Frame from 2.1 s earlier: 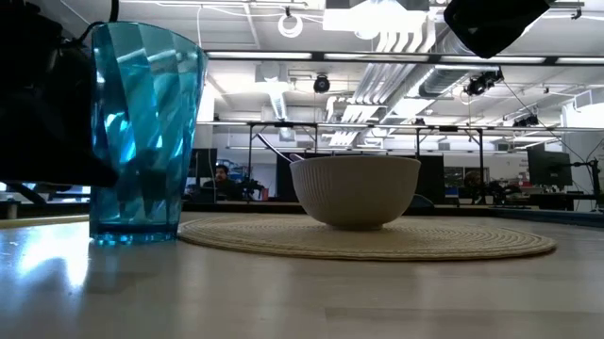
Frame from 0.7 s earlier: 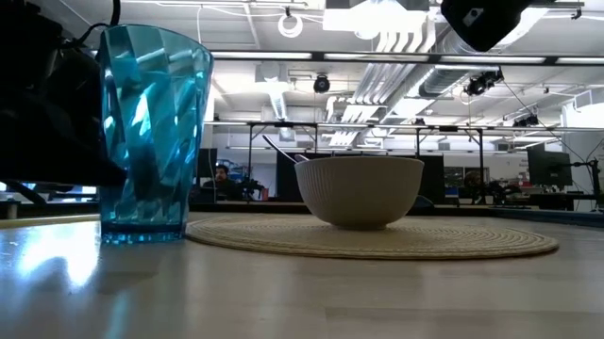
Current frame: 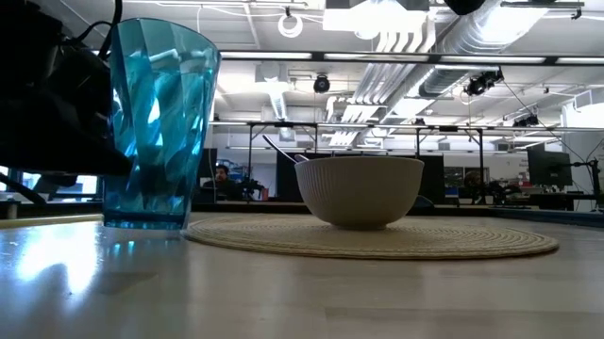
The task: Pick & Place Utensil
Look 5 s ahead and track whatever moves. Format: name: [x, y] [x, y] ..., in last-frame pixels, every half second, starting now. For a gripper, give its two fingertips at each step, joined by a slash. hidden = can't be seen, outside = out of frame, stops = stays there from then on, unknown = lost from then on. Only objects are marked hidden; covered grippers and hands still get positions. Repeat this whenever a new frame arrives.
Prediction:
blue translucent cup: [159, 122] [154, 108] [155, 76] [182, 42] [235, 42] [289, 42] [312, 67] [335, 91] [359, 112] [376, 123] [383, 123]
robot's left gripper: [177, 191]/[131, 178] [167, 182]/[112, 164] [181, 148]/[113, 121] [209, 108]/[173, 75] [275, 90]/[268, 64] [291, 84]/[299, 67] [304, 121]/[315, 110] [329, 133]/[341, 122] [354, 144]/[368, 133] [370, 156]/[385, 146] [378, 155]/[391, 146]
robot's right gripper: outside outside outside outside outside outside [421, 59]/[420, 60] [445, 134]/[445, 133] [461, 139]/[460, 139] [475, 120]/[475, 120] [458, 145]/[461, 140]

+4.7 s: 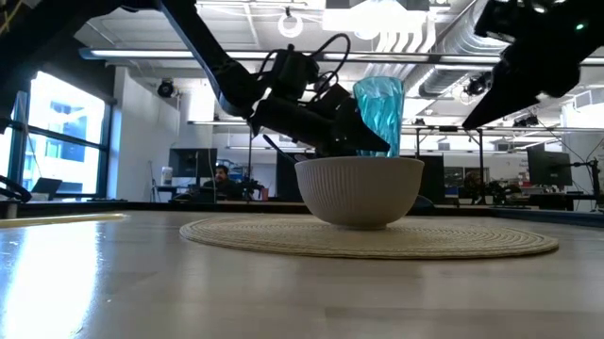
blue translucent cup: [379, 127] [386, 120] [387, 115] [394, 105] [400, 95] [401, 96] [402, 97] [402, 98] [404, 102] [406, 106] [407, 115]
robot's left gripper: [372, 157]/[386, 147] [380, 156]/[392, 145] [383, 152]/[393, 141] [393, 143]/[401, 134] [400, 132]/[409, 120] [403, 134]/[411, 122] [402, 134]/[411, 120] [398, 139]/[408, 124] [394, 146]/[406, 133] [362, 135]/[373, 125] [321, 123]/[333, 109]
robot's right gripper: [464, 127]/[464, 126] [457, 164]/[462, 157] [424, 147]/[434, 145] [412, 121]/[415, 129] [410, 104]/[410, 116] [391, 111]/[390, 126] [388, 103]/[389, 117] [387, 103]/[390, 117] [389, 86]/[391, 103] [389, 100]/[394, 112] [392, 131]/[402, 135]

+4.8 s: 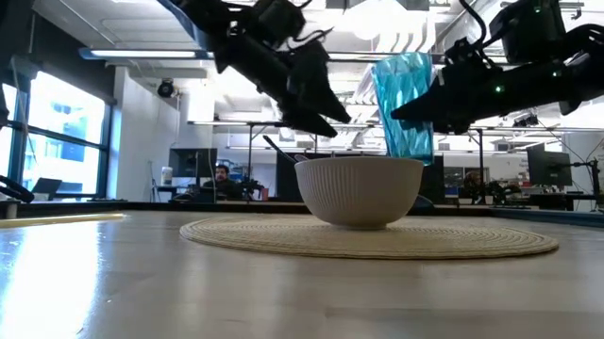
blue translucent cup: [407, 109] [407, 123] [407, 136] [404, 148] [397, 156] [390, 165] [391, 167] [395, 168] stops
robot's left gripper: [336, 134]/[347, 121] [297, 115]/[308, 100] [298, 113]/[308, 92] [300, 112]/[309, 88] [299, 115]/[306, 89] [300, 114]/[305, 85] [293, 123]/[299, 96] [277, 99]/[282, 73] [234, 112]/[241, 87] [148, 144]/[168, 127] [61, 162]/[100, 161]
robot's right gripper: [390, 116]/[398, 124] [407, 137]/[417, 144] [400, 143]/[407, 151] [384, 160]/[393, 165] [378, 164]/[387, 168] [377, 173]/[384, 176] [381, 187]/[388, 188] [388, 181]/[393, 182] [407, 179]/[410, 181] [425, 178]/[428, 182] [429, 165]/[435, 172]

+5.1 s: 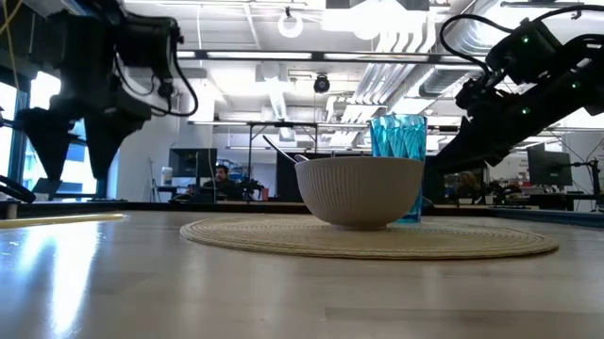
yellow straw: [57, 220] [57, 220] [57, 220] [62, 220] [69, 221] [72, 221] [74, 215] [80, 200] [168, 120] [287, 52] [325, 47]
robot's left gripper: [55, 174]/[96, 174] [78, 192]/[111, 195] [87, 198]/[119, 202] [94, 214]/[122, 216] [102, 215]/[115, 216] [104, 216]/[111, 217] [96, 225]/[101, 226] [129, 196]/[129, 196] [248, 72]/[248, 72] outside outside
robot's right gripper: [429, 166]/[436, 173] [427, 163]/[435, 170] [426, 162]/[434, 169] [426, 162]/[433, 169] [426, 162]/[433, 169] [426, 162]/[433, 169] [426, 161]/[433, 169] [424, 152]/[431, 159] [423, 88]/[423, 107] [426, 3]/[414, 42] outside/[374, 28]

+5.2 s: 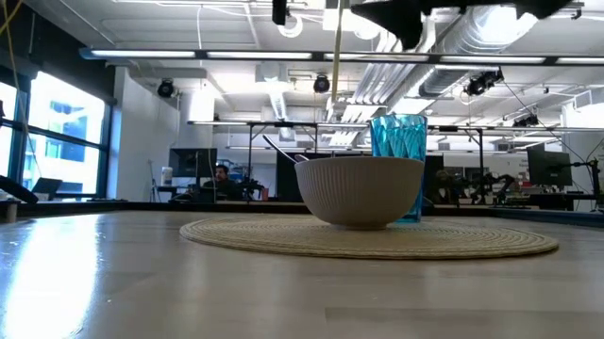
yellow straw: [338, 45] [337, 47] [333, 49] [343, 38] [374, 41] [402, 68] [394, 111] [379, 136] stops
robot's left gripper: outside outside outside outside outside outside outside [197, 3]/outside [192, 11]/outside [192, 39]/[186, 25] [192, 48]/[184, 37]
robot's right gripper: outside/[353, 11] outside/[335, 2] outside outside outside [398, 15]/[399, 16] [393, 27]/[399, 35] [412, 15]/[416, 24] [440, 28]/[437, 35] [472, 50]/[470, 52] [477, 95]/[477, 95]

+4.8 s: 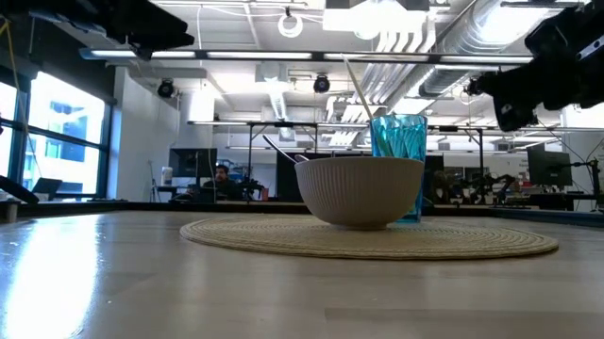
robot's left gripper: [194, 38]/[187, 27] [171, 54]/[158, 42] [162, 88]/[150, 81] [163, 97]/[155, 91] stops
robot's right gripper: [476, 84]/[476, 84] [477, 97]/[477, 97] stops

